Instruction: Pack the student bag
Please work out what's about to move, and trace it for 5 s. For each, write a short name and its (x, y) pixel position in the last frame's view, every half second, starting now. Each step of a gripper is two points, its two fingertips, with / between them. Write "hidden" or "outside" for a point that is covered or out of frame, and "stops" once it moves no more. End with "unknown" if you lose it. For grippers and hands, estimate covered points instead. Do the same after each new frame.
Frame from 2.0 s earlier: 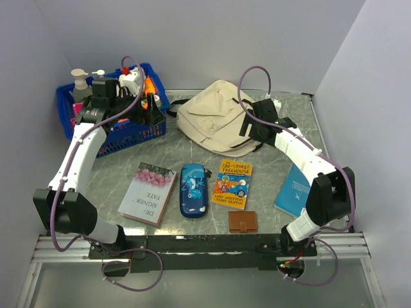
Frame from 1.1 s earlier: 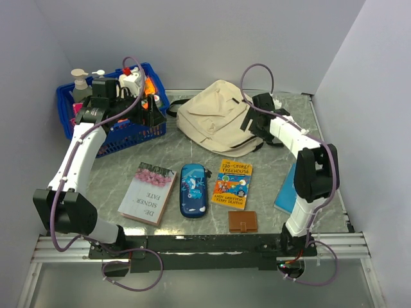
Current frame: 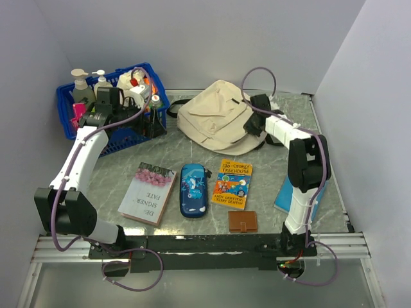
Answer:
beige backpack: (220, 118) (217, 117) (198, 116) (189, 125) (198, 152) (203, 169) stops
robot's left gripper: (152, 124)/(166, 132) (151, 128)/(165, 136) (150, 125)/(165, 132) (128, 109)/(146, 115) (167, 130)/(181, 140) (190, 134)/(199, 147) (203, 130)/(203, 148) (209, 139)/(207, 155) (217, 138)/(214, 149) (217, 145)/(214, 153) (216, 148)/(216, 148)
robot's right gripper: (248, 131)/(248, 131) (234, 89)/(234, 89) (215, 83)/(215, 83) (215, 142)/(215, 142) (224, 192)/(238, 191) (243, 142)/(257, 145) (230, 132)/(241, 139) (227, 149)/(236, 156) (227, 154)/(236, 161) stops

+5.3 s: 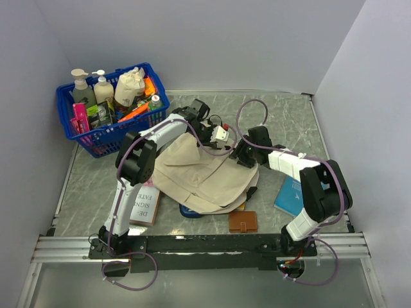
robot's right gripper: (230, 157)/(238, 162) (232, 156)/(239, 161) (232, 157)/(239, 161) (232, 157)/(239, 162) (233, 157)/(239, 162) (234, 159)/(240, 163) (235, 160)/(241, 163) (232, 155)/(238, 159) (226, 149)/(231, 153) (226, 148)/(227, 149) (225, 150)/(225, 150)

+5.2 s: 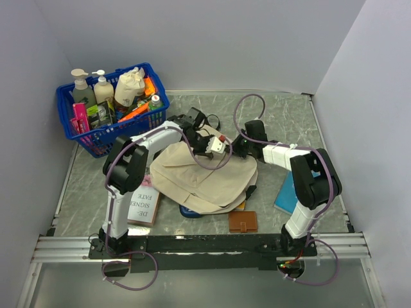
robot's left gripper: (212, 158)/(212, 158) (204, 160)/(204, 160) (187, 179)/(187, 179) (204, 148)/(201, 157) (204, 155)/(200, 164) (205, 160)/(204, 162) (206, 160)/(206, 162) (207, 161)/(207, 161) (207, 161)/(207, 162) (210, 161)/(210, 162) (205, 163)/(205, 163)

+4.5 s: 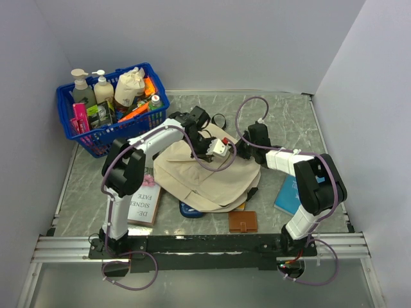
robot's left gripper: (210, 161)/(210, 162) (205, 163)/(205, 163) (194, 169)/(194, 169) (190, 174)/(190, 174) (192, 173)/(191, 174) (193, 173)/(192, 173) (193, 172)/(192, 173) (189, 169)/(189, 172) (209, 144)/(210, 149) (209, 156)/(214, 164) (212, 159)/(217, 168)
robot's right gripper: (230, 150)/(230, 150) (230, 150)/(230, 150) (231, 150)/(231, 150) (226, 142)/(240, 149) (210, 152)/(225, 157) (211, 157)/(226, 162) (217, 163)/(222, 165) (223, 170)/(224, 170) (222, 174)/(222, 174) stops

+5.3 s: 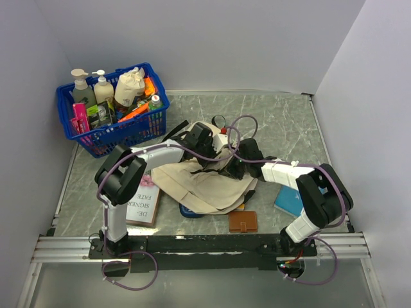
brown leather wallet: (243, 221) (243, 221) (243, 221) (243, 221) (242, 221) (240, 220) (240, 201) (240, 179) (229, 159) (220, 150) (214, 151)
robot's left gripper: (212, 162)/(212, 162) (214, 150)/(214, 150) (207, 146)/(207, 146) (207, 143)/(207, 143) stops
robot's right gripper: (220, 173)/(220, 173) (221, 171)/(221, 171) (219, 164)/(233, 169) (241, 197)/(258, 203) (246, 215)/(262, 223) (252, 219)/(253, 219) (253, 205)/(253, 205) (252, 175)/(252, 175) (234, 149)/(234, 149) (229, 145)/(229, 145) (229, 141)/(229, 141)

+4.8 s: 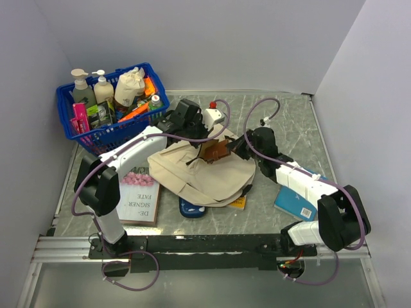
brown leather wallet: (217, 151) (211, 150) (207, 152) stops
robot's right gripper: (227, 145)/(227, 145) (224, 139)/(224, 139) (208, 147)/(208, 147) (221, 171)/(221, 171) (218, 164)/(218, 164) (229, 157)/(229, 157) (221, 153)/(221, 153) (212, 150)/(216, 154) (219, 158)/(223, 161) (220, 152)/(223, 156) (218, 154)/(223, 159)

